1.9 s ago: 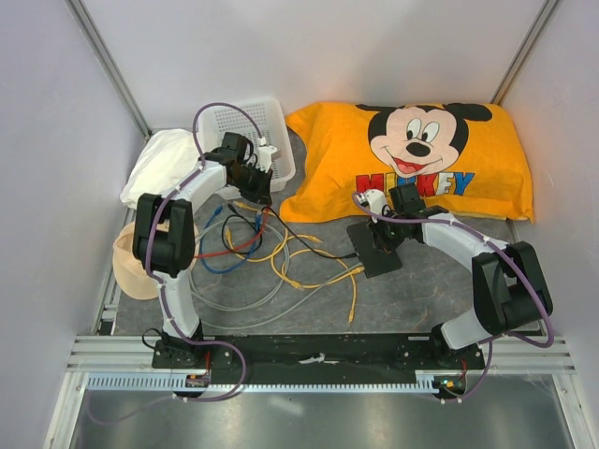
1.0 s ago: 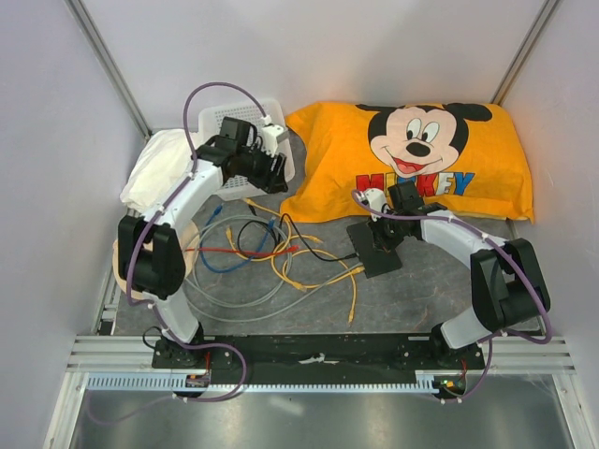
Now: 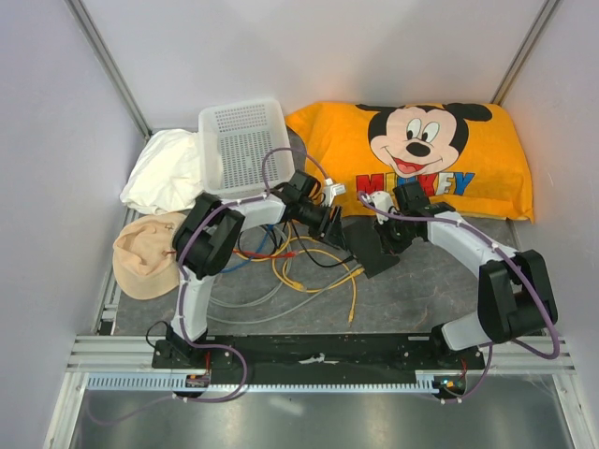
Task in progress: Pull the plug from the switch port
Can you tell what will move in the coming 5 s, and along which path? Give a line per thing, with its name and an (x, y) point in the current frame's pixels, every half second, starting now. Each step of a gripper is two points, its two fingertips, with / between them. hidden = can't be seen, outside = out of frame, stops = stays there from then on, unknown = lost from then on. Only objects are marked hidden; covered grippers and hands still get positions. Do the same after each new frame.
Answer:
black cable: (279, 239) (280, 239) (281, 239) (281, 239) (281, 239) (281, 239) (281, 239) (280, 240) (278, 240) (275, 238) (253, 229)
robot's left gripper: (341, 247)/(347, 248) (353, 252)/(359, 251) (354, 253)/(359, 253) (356, 254)/(360, 254) (358, 256)/(361, 256) (360, 256)/(360, 256) (359, 257)/(360, 257) (357, 258)/(358, 258) (351, 268)/(351, 268) (343, 253)/(343, 253) (290, 188)/(290, 188)

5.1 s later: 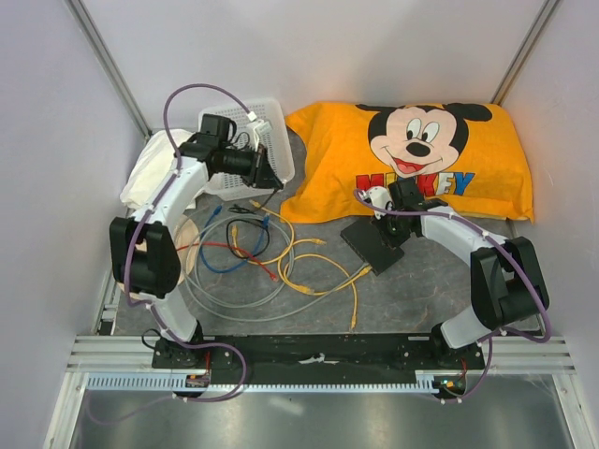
robot's left gripper: (283, 186)/(283, 186) (263, 166)/(263, 167) (263, 211)/(272, 214) (292, 202)/(300, 208) (335, 255)/(335, 255) (352, 244)/(352, 244) (349, 242)/(355, 243) (357, 255)/(363, 254) (367, 254)/(372, 253) (369, 257)/(373, 256) (370, 258)/(373, 258)
robot's right gripper: (385, 244)/(385, 244) (385, 243)/(385, 243) (385, 243)/(385, 243) (386, 243)/(386, 243) (394, 244)/(394, 244) stops

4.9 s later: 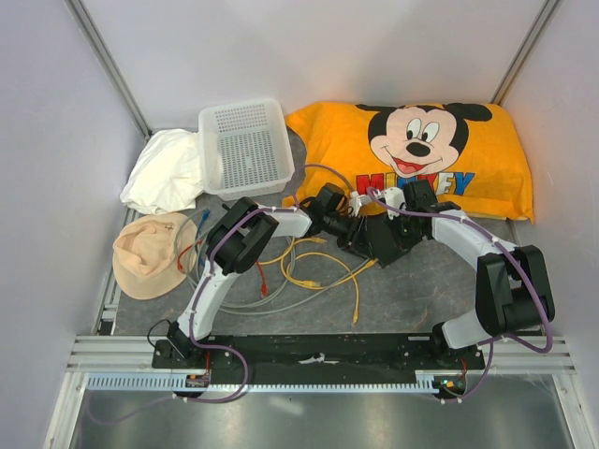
robot's left gripper: (370, 258)/(374, 258) (371, 258)/(372, 257) (371, 257)/(372, 257) (372, 256)/(373, 256) (374, 253)/(374, 253) (370, 253)/(370, 253) (356, 254)/(356, 254) (309, 209)/(309, 209) (235, 166)/(235, 166) (218, 189)/(218, 189) (298, 209)/(307, 218)
robot's right gripper: (397, 246)/(397, 246) (397, 246)/(397, 246) (397, 246)/(397, 246) (398, 245)/(398, 245) (398, 243)/(398, 243) (398, 242)/(398, 242) (397, 240)/(397, 240) (397, 240)/(397, 240) (396, 232)/(396, 232) (394, 231)/(394, 231) (399, 221)/(399, 221)

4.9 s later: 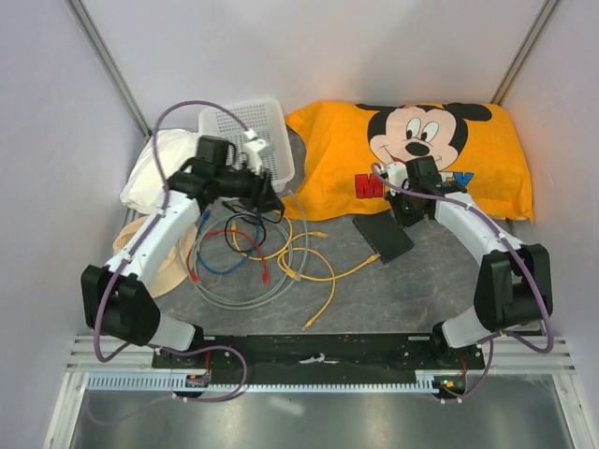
black cable: (250, 227) (250, 227) (250, 227) (250, 227) (250, 227) (250, 227) (250, 227) (250, 227) (250, 227) (249, 225) (236, 221)
grey cable: (243, 259) (243, 259) (243, 259) (243, 259) (243, 259) (243, 259) (243, 259) (242, 260) (241, 260) (236, 258) (218, 257)
yellow cable: (315, 268) (315, 268) (315, 268) (315, 268) (315, 268) (315, 268) (315, 269) (314, 273) (307, 277) (285, 276) (251, 277)
yellow cable: (264, 234) (264, 234) (264, 234) (264, 234) (264, 234) (264, 234) (264, 234) (264, 234) (264, 234) (259, 240) (234, 244)
red cable: (227, 250) (227, 250) (227, 250) (227, 250) (227, 250) (227, 250) (227, 250) (227, 250) (227, 250) (223, 248) (201, 245)
blue cable: (226, 248) (226, 248) (226, 248) (226, 248) (226, 248) (226, 248) (226, 248) (226, 248) (226, 248) (224, 247) (206, 245)
beige bucket hat: (153, 255) (153, 255) (153, 255) (153, 255) (153, 255) (153, 255) (153, 255) (153, 255) (153, 255) (153, 253) (137, 245)
robot's left gripper: (276, 200)/(283, 206) (344, 247)/(355, 249) (363, 250)/(373, 251) (374, 254)/(379, 254) (374, 257)/(378, 257) (374, 258)/(377, 258) (376, 258)/(376, 258) (372, 263)/(372, 263) (365, 269)/(365, 269) (320, 275)/(320, 275) (237, 272)/(238, 275)
robot's right gripper: (397, 222)/(397, 222) (404, 241)/(410, 236) (403, 248)/(403, 248) stops

